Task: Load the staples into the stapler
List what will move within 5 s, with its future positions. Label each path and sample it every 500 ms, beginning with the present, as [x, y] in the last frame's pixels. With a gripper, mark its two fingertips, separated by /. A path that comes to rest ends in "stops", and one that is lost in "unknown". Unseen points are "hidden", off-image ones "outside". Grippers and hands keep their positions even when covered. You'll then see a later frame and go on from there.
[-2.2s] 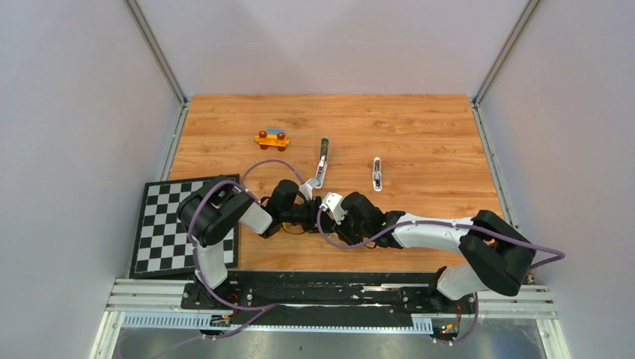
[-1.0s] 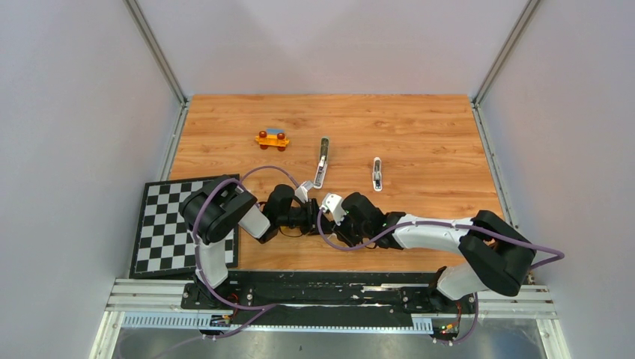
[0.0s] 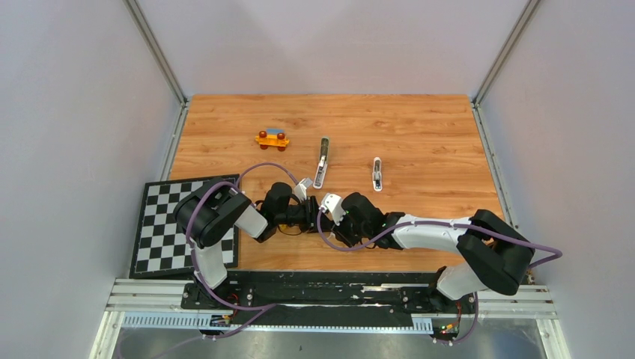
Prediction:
robot's left gripper: [334, 229]/[337, 228] [334, 229]/[337, 228] [334, 230]/[337, 228] [334, 230]/[337, 228] [334, 230]/[336, 229] [328, 233]/[329, 233] [329, 232]/[329, 232] [323, 229]/[323, 229] [321, 227]/[321, 227] stops

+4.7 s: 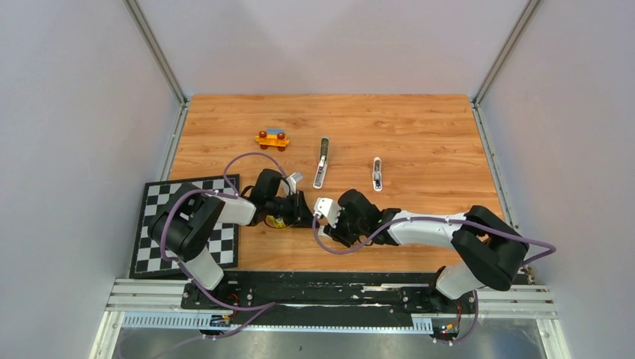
white staple box sleeve: [323, 231] [321, 233] [321, 233] [321, 233] [318, 232] [316, 230] [313, 225] [309, 219] stops
robot's left gripper: [317, 226]/[319, 225] [319, 228]/[322, 227] [322, 228]/[324, 227] [324, 229]/[326, 228] [323, 227]/[323, 227] [317, 227]/[317, 227] [308, 220]/[309, 220] [304, 210]/[305, 209] [302, 209]/[308, 207] [296, 219]/[303, 218] [307, 226]/[312, 227]
robot's right gripper: [333, 239]/[336, 230] [330, 239]/[332, 230] [329, 238]/[331, 230] [328, 238]/[331, 230] [329, 239]/[332, 229] [330, 237]/[332, 230] [331, 236]/[333, 229] [331, 239]/[333, 231] [334, 233]/[337, 224] [338, 214]/[346, 210] [346, 223]/[355, 223]

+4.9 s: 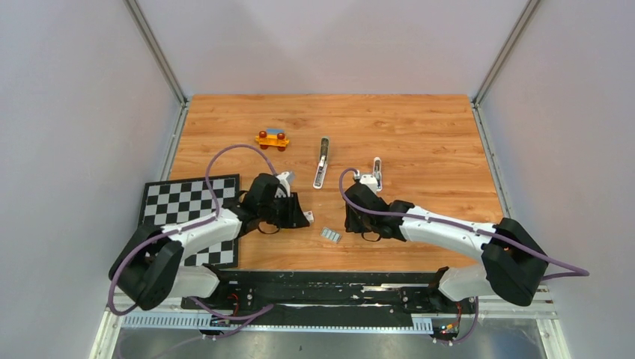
robot's left gripper: [304, 224]/[309, 224] [322, 232]/[327, 233] [326, 231]/[332, 232] [328, 232]/[334, 233] [330, 234]/[335, 236] [330, 229]/[335, 231] [327, 235]/[332, 236] stops
robot's right gripper: [346, 223]/[355, 223] [348, 228]/[354, 229] [345, 229]/[351, 230] [346, 230]/[352, 230] [347, 229]/[353, 230] [349, 229]/[355, 230] [341, 231]/[347, 232] [339, 233]/[344, 234] [341, 238]/[345, 239] [339, 236]/[343, 237] [338, 236]/[340, 236]

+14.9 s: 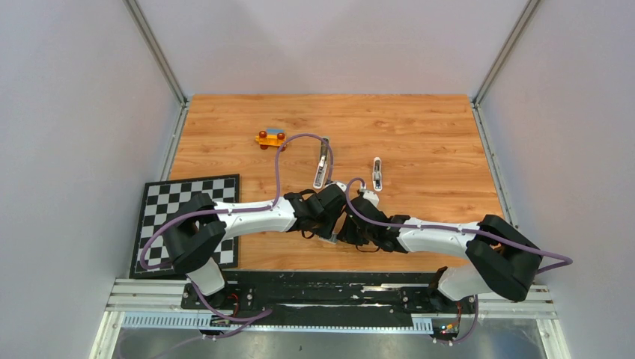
robot's left gripper: [323, 229]/[330, 232] [324, 229]/[331, 233] [324, 230]/[331, 233] [323, 230]/[331, 233] [324, 231]/[331, 234] [324, 230]/[331, 234] [324, 230]/[331, 234] [324, 230]/[330, 233] [326, 230]/[331, 233] [328, 226]/[334, 229] [329, 211]/[335, 214]
robot's right gripper: [338, 236]/[341, 237] [338, 236]/[341, 237] [338, 236]/[341, 237] [338, 236]/[340, 237] [338, 237]/[341, 237] [338, 237]/[341, 237] [338, 237]/[341, 238] [338, 237]/[341, 238] [338, 237]/[341, 238] [337, 235]/[346, 236] [350, 225]/[363, 228]

